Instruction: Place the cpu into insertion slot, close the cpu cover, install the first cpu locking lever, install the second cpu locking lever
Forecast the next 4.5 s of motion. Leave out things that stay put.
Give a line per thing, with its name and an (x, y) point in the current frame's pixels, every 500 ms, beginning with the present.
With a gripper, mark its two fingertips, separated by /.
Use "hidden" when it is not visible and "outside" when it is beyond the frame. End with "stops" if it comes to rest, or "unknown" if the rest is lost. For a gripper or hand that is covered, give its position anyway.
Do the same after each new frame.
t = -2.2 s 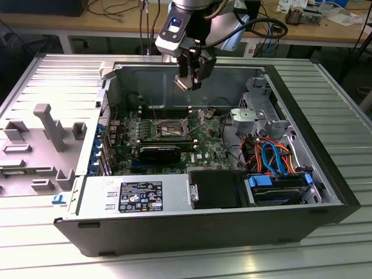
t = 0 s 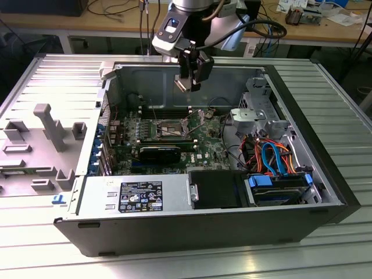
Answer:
silver CPU chip: (187, 83) (187, 84) (187, 84) (187, 85) (187, 85) (187, 86) (187, 87) (187, 88) (187, 90) (186, 93)
gripper: (194, 90)/(185, 79) (193, 91)/(185, 80) (193, 91)/(185, 80) (193, 91)/(185, 80) (192, 93)/(186, 81) (192, 94)/(186, 82) (191, 95)/(186, 83) (190, 96)/(185, 84) (190, 97)/(185, 86) (189, 101)/(186, 90)

